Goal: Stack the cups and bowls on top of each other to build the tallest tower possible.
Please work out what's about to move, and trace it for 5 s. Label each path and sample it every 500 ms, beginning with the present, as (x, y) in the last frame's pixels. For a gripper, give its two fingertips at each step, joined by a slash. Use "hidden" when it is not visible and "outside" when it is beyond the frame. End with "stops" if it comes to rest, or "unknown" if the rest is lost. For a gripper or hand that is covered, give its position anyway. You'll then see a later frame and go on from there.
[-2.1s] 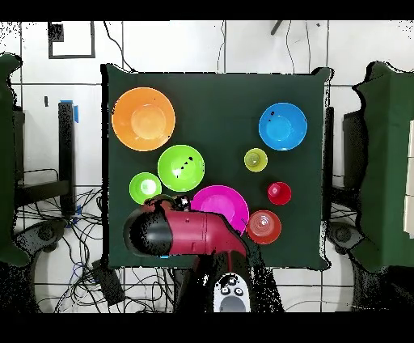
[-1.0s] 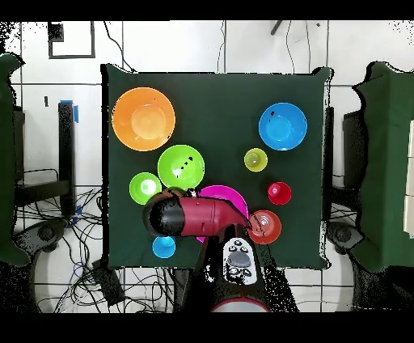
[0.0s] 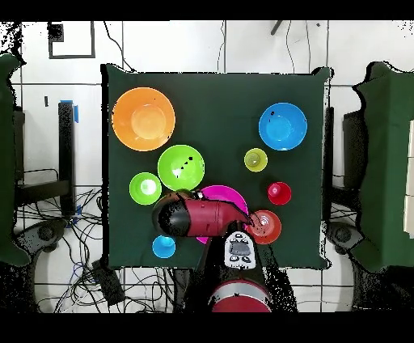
large magenta bowl: (220, 215) (220, 215) (220, 215) (222, 216) (224, 217) (227, 216) (233, 209) (232, 207) (224, 201) (213, 192) (210, 187)
robot gripper: (184, 201)/(204, 203) (186, 204)/(205, 206) (187, 206)/(206, 208) (190, 208)/(207, 209) (195, 209)/(206, 210) (200, 210)/(205, 211) (203, 208)/(207, 209) (202, 205)/(205, 206) (193, 199)/(197, 200) (181, 189)/(185, 190) (178, 183)/(181, 184)

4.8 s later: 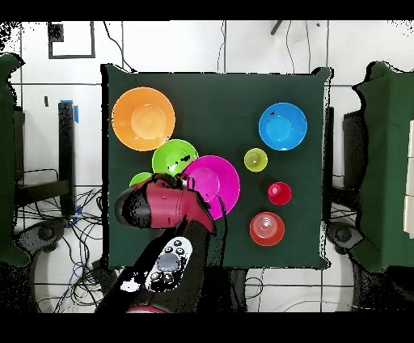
large magenta bowl: (210, 188) (209, 185) (206, 186) (203, 183) (200, 180) (186, 172) (172, 170) (173, 166) (174, 164) (176, 163) (184, 159)
robot gripper: (179, 185)/(182, 186) (177, 181)/(180, 183) (174, 181)/(178, 183) (171, 179)/(175, 180) (168, 177)/(171, 178) (153, 170)/(157, 171) (139, 167)/(143, 168) (140, 163)/(144, 164) (141, 162)/(145, 164) (143, 162)/(147, 163) (151, 160)/(155, 161)

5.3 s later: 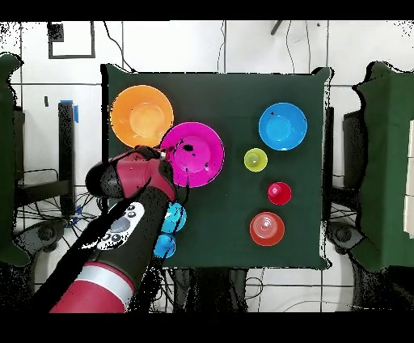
large magenta bowl: (192, 155) (194, 155) (194, 155) (197, 153) (197, 151) (199, 150) (201, 149) (207, 145) (214, 138) (219, 131) (218, 125)
robot gripper: (160, 158)/(164, 158) (163, 159)/(167, 159) (163, 160)/(167, 160) (165, 158)/(169, 158) (166, 157)/(170, 156) (168, 157)/(172, 156) (169, 157)/(173, 157) (176, 155)/(180, 154) (184, 151)/(188, 149) (190, 146)/(193, 145) (190, 141)/(193, 140)

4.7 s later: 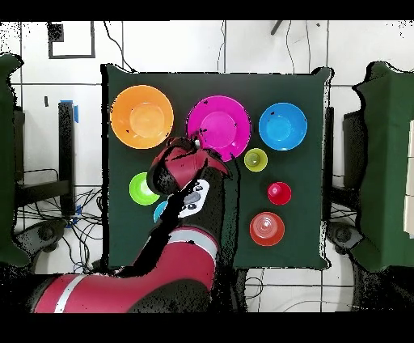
large magenta bowl: (219, 129) (218, 123) (215, 116) (213, 113) (211, 112) (211, 111) (211, 111) (207, 112) (200, 117) (197, 128) (199, 139)
robot gripper: (190, 144)/(193, 143) (190, 139)/(193, 138) (188, 134)/(191, 132) (186, 131)/(190, 129) (184, 129)/(187, 127) (183, 129)/(187, 127) (183, 130)/(187, 128) (181, 132)/(185, 130) (177, 138)/(181, 136) (175, 144)/(179, 142) (176, 150)/(180, 148)

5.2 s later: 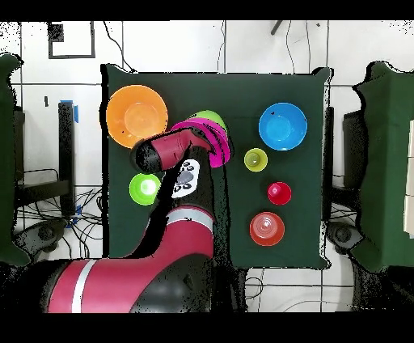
large magenta bowl: (200, 143) (206, 145) (220, 139) (223, 119) (221, 115) (218, 114) stops
medium green bowl: (204, 133) (208, 135) (216, 135) hidden hidden hidden hidden hidden hidden hidden hidden
robot gripper: (177, 152)/(180, 150) (182, 154)/(186, 152) (194, 150)/(198, 148) (198, 139)/(202, 138) (196, 136)/(199, 134) stops

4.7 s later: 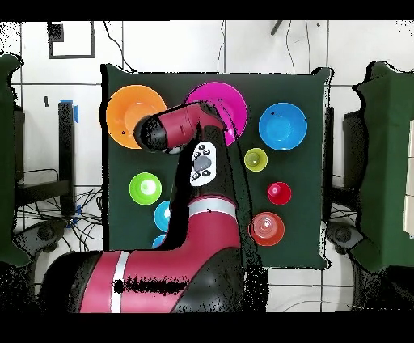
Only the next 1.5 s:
large magenta bowl: (216, 114) (215, 114) (212, 121) (208, 127)
robot gripper: (193, 138)/(197, 136) (193, 138)/(197, 136) (189, 146)/(193, 144) (186, 152)/(190, 150)

